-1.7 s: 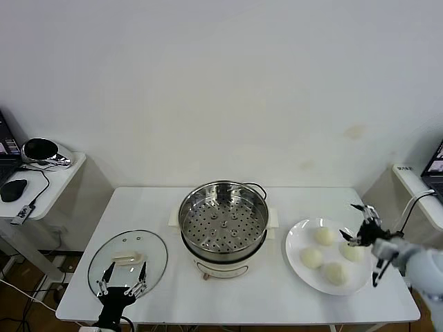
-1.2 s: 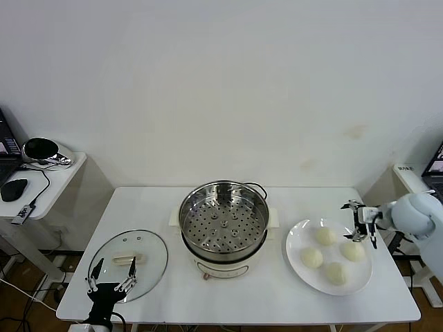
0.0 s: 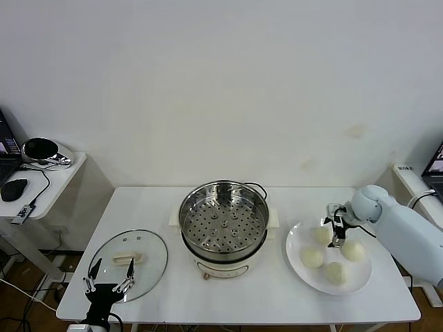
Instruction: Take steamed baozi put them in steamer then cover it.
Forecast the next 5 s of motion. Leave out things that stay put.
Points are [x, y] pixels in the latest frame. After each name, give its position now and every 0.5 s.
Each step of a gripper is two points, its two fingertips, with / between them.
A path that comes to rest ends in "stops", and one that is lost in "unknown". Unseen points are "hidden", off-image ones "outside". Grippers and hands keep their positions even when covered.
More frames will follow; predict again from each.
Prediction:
white baozi: [325, 236] [325, 235] [323, 227] [317, 195] [265, 180] [230, 189] [224, 197] [224, 202] stops
robot's left gripper: [102, 259]/[133, 259] [102, 260]/[133, 260] [101, 259]/[133, 259] [99, 254]/[131, 255] [94, 249]/[126, 249] [88, 246]/[121, 245] [87, 245]/[120, 244] [88, 245]/[121, 244] [89, 244]/[122, 243] [91, 242]/[125, 242] [94, 242]/[127, 243]
robot's right gripper: [327, 226]/[330, 247] [327, 229]/[328, 245] [329, 225]/[331, 239] [319, 187]/[322, 202] [261, 170]/[269, 185] [221, 188]/[235, 198] [218, 197]/[233, 202] [215, 196]/[239, 204] [243, 175]/[265, 192] [314, 188]/[326, 213] [331, 220]/[338, 247]

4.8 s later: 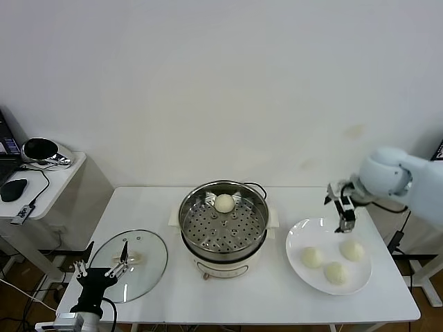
white baozi: [311, 257] [311, 257] [311, 257] [311, 257] [312, 251] [304, 223] [257, 194] [216, 207] [206, 213] [203, 216] [201, 219]
robot's left gripper: [94, 243]/[127, 243] [92, 242]/[125, 242] [89, 244]/[123, 244] [88, 245]/[122, 244] [88, 245]/[122, 244] [91, 241]/[125, 241] [88, 238]/[121, 239] [82, 237]/[116, 237] [82, 238]/[116, 237] [85, 239]/[118, 238] [90, 237]/[123, 237]
robot's right gripper: [329, 207]/[338, 233] [328, 233]/[334, 259] [318, 244]/[324, 269] [312, 247]/[318, 268] [312, 248]/[317, 266] [309, 210]/[313, 229] [258, 186]/[262, 206] [217, 198]/[219, 218] [204, 207]/[205, 226] [204, 207]/[205, 229] [228, 188]/[232, 213]

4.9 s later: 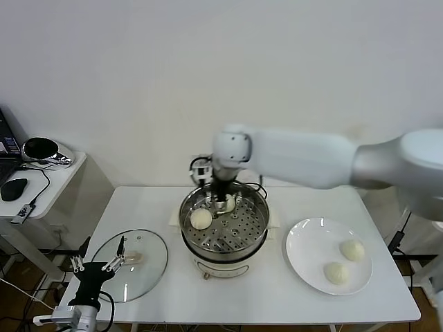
white baozi: [336, 273] [336, 273] [336, 273] [337, 273] [338, 273] [337, 268] [328, 233] [284, 205] [237, 211] [224, 232] [226, 239]
robot's left gripper: [89, 238]/[122, 237] [94, 238]/[127, 238] [95, 239]/[127, 239] [92, 239]/[125, 239] [90, 241]/[123, 240] [89, 240]/[123, 240] [90, 238]/[123, 238] [88, 235]/[121, 236] [83, 235]/[117, 235] stops
robot's right gripper: [218, 192]/[220, 217] [287, 193]/[294, 219] [333, 231]/[343, 258] [339, 254]/[349, 281] [339, 263]/[347, 288] [337, 265]/[342, 283] [332, 232]/[336, 250] [286, 182]/[293, 201] [227, 206]/[241, 222] [216, 231]/[234, 241] [213, 235]/[239, 244]

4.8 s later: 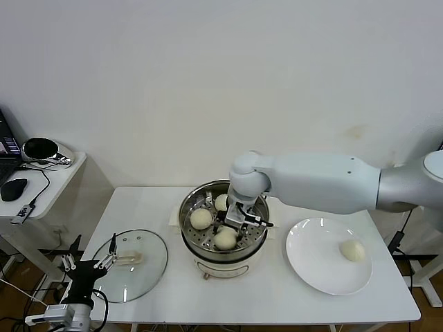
white baozi: [352, 250] [352, 250] [352, 250] [352, 250] [354, 250] [354, 250] [354, 250] [338, 234] [311, 208] [274, 189] [260, 203]
robot's left gripper: [80, 236]/[115, 234] [81, 234]/[115, 233] [85, 231]/[119, 231] [92, 230]/[125, 230] [92, 231]/[125, 232] [89, 232]/[123, 232] [89, 233]/[122, 234] [88, 233]/[121, 233] [91, 230]/[124, 231] stops
robot's right gripper: [217, 236]/[238, 244] [215, 225]/[241, 236] [262, 194]/[282, 217] [335, 209]/[344, 237] [357, 231]/[365, 257] [354, 236]/[360, 261] [352, 242]/[357, 262] [354, 244]/[358, 259] [332, 210]/[336, 226] [270, 182]/[272, 199] [243, 199]/[245, 216]

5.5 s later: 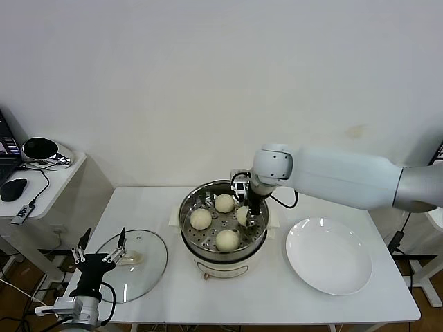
robot's left gripper: [91, 229]/[124, 229] [91, 229]/[124, 229] [93, 230]/[126, 231] [99, 236]/[131, 237] [89, 236]/[121, 244] [96, 242]/[107, 259] [115, 243]/[118, 261] [122, 242]/[123, 260] [123, 234]/[124, 251] [125, 238]/[126, 247] [122, 240]/[122, 242]
robot's right gripper: [249, 209]/[250, 226] [251, 201]/[253, 226] [255, 184]/[253, 211] [257, 159]/[241, 184] [332, 186]/[303, 197] [400, 222]/[365, 222] [419, 240]/[381, 236] [422, 245]/[383, 241] [419, 248]/[381, 244] [413, 249]/[376, 245] [410, 249]/[373, 245]

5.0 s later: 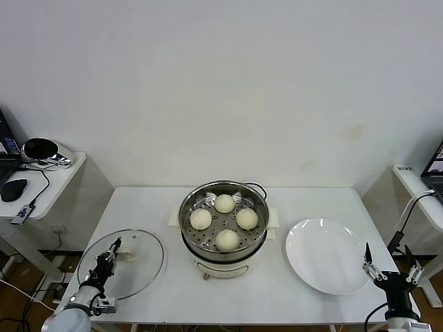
glass lid with cream handle: [120, 264] [108, 243] [136, 217] [178, 206] [212, 210] [221, 214] stops
robot's left gripper: [122, 240]/[122, 242] [93, 218]/[94, 220] [111, 184]/[112, 187] [172, 176]/[173, 178] [213, 179]/[213, 181] [224, 184]/[224, 186] [225, 189]/[225, 191] [226, 188]/[227, 195] [216, 189]/[221, 209] [160, 208]/[186, 227] [122, 263]/[153, 267]
robot's right gripper: [410, 249]/[373, 245] [403, 247]/[366, 245] [391, 246]/[355, 245] [382, 248]/[347, 247] [379, 249]/[344, 248] [377, 250]/[342, 249] [374, 250]/[340, 249] [372, 250]/[339, 249] [372, 249]/[338, 249] [368, 251]/[335, 252] [351, 264]/[320, 266]

